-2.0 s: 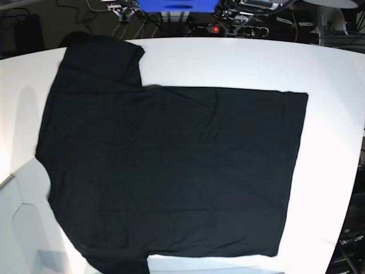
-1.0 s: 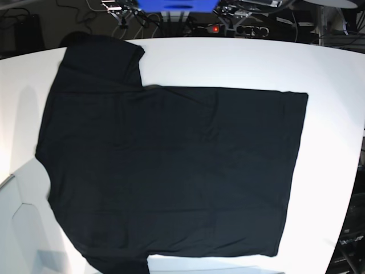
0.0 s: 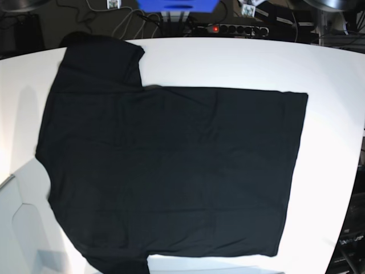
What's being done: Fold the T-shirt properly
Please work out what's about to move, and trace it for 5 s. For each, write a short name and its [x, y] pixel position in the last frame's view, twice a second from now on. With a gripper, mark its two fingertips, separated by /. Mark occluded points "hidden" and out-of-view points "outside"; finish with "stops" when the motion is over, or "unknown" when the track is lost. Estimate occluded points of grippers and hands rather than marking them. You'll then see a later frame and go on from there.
robot's left gripper: [241, 2]/[241, 2] [270, 28]/[270, 28] [303, 67]/[288, 67] [327, 82]/[308, 87] [328, 88]/[309, 93] [328, 89]/[310, 95] [322, 98]/[306, 103] [312, 93]/[296, 98] [308, 95]/[302, 97] [304, 96]/[304, 96] [304, 91]/[303, 92]
robot's right gripper: outside [107, 12]/[106, 12] [102, 48]/[101, 48] [79, 72]/[77, 72] [78, 71]/[76, 71] [86, 74]/[68, 73] [80, 74]/[62, 73] [80, 74]/[62, 73] [74, 74]/[56, 73] [65, 74]/[44, 71] [71, 73]/[50, 71]

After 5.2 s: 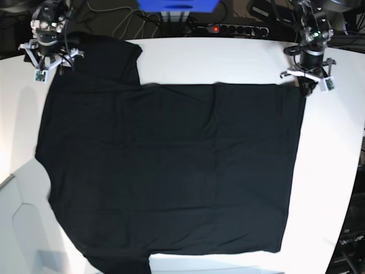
black T-shirt: [163, 159] [163, 159] [163, 159] [163, 158] [163, 157] [163, 157] [163, 157] [163, 157] [161, 161] [163, 176] [165, 187]
robot's left gripper: [304, 92]/[303, 92] [304, 91]/[303, 91] [304, 91]/[303, 91] [304, 90]/[304, 90] [312, 95]/[311, 95] [311, 95]/[311, 95] [311, 95]/[311, 95] [311, 94]/[311, 94] [319, 99]/[319, 99] [323, 125]/[322, 125] [316, 153]/[316, 153]
robot's right gripper: [63, 72]/[43, 69] [62, 72]/[43, 69] [67, 72]/[59, 72] [54, 72]/[54, 72] [50, 84]/[50, 84] [70, 78]/[51, 81] [74, 70]/[57, 72] [68, 75]/[66, 75] [55, 85]/[53, 85] [52, 126]/[50, 126] [60, 164]/[59, 164]

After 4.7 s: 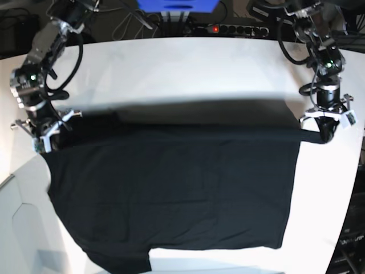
black T-shirt: [164, 186] [165, 188] [165, 193] [165, 194] [165, 195] [165, 195] [165, 195] [165, 195] [165, 193] [165, 186] [164, 189]
robot's left gripper: [326, 138]/[325, 138] [316, 164]/[315, 165] [308, 182]/[307, 182] [307, 183]/[306, 183] [307, 186]/[306, 186] [314, 188]/[300, 193] [309, 147]/[297, 154] [301, 143]/[289, 148] [294, 145]/[293, 145] [294, 142]/[293, 142] [305, 145]/[304, 146]
robot's right gripper: [58, 147]/[56, 147] [59, 173]/[57, 173] [60, 183]/[59, 183] [70, 193]/[69, 193] [75, 193]/[74, 193] [76, 189]/[65, 190] [77, 173]/[64, 176] [56, 160]/[41, 161] [48, 148]/[34, 147] [46, 141]/[43, 141] [32, 150]/[30, 150]

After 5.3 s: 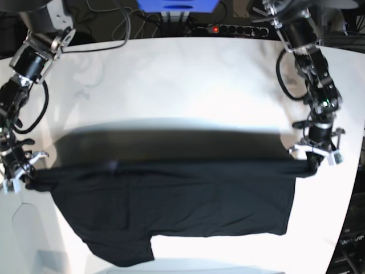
black T-shirt: [164, 200] [164, 178] [163, 155] [163, 132] [163, 129] [163, 125] [163, 122] stops
robot's left gripper: [314, 167]/[313, 168] [317, 149]/[316, 149] [315, 114]/[314, 115] [307, 76]/[306, 77] [306, 62]/[305, 63] [318, 68]/[299, 71] [331, 107]/[309, 113] [332, 148]/[312, 158] [327, 162]/[310, 172] [315, 173]/[297, 180] [302, 168]/[283, 173]
robot's right gripper: [31, 181]/[28, 181] [34, 160]/[32, 161] [32, 111]/[30, 111] [36, 79]/[34, 79] [32, 76]/[28, 76] [27, 71]/[15, 73] [42, 131]/[24, 133] [64, 186]/[50, 185] [74, 189]/[60, 186] [74, 184]/[67, 183] [71, 181]/[70, 181]

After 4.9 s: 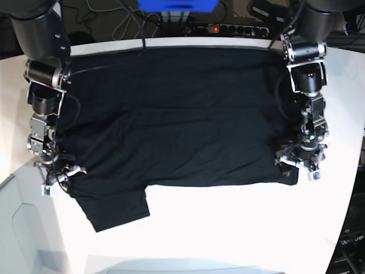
black T-shirt: [162, 122] [162, 122] [162, 121] [164, 114] [163, 105] [162, 100] [162, 100] [162, 100] [164, 101] [163, 98] [163, 94]
robot's left gripper: [303, 168]/[284, 173] [293, 173]/[292, 173] [299, 179]/[298, 179] [308, 157]/[308, 158] [308, 134]/[307, 134] [309, 120]/[296, 124] [319, 131]/[306, 136] [313, 131]/[302, 136] [313, 141]/[312, 141] [313, 130]/[313, 130] [326, 127]/[325, 127]
robot's right gripper: [71, 181]/[70, 181] [71, 181]/[70, 181] [70, 181]/[68, 181] [55, 176]/[53, 176] [60, 148]/[58, 148] [61, 139]/[59, 140] [62, 140]/[61, 140] [64, 140]/[63, 140] [64, 140]/[63, 140] [64, 142]/[62, 143] [51, 133]/[49, 133]

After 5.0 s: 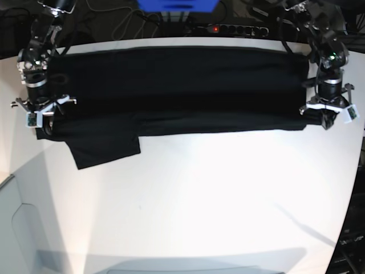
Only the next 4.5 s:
robot's left gripper: [326, 127]/[325, 127] [332, 116]/[331, 116] [331, 116]/[331, 116] [331, 116]/[330, 116] [320, 116]/[320, 116] [321, 116]/[321, 116] [321, 114]/[320, 114] stops
robot's right gripper: [51, 133]/[49, 133] [52, 115]/[51, 115] [55, 117]/[54, 117] [51, 140]/[50, 140] [56, 117]/[45, 118] [66, 161]/[53, 162] [77, 151]/[66, 151] [85, 147]/[77, 148] [83, 145]/[81, 145] [64, 141]/[62, 141]

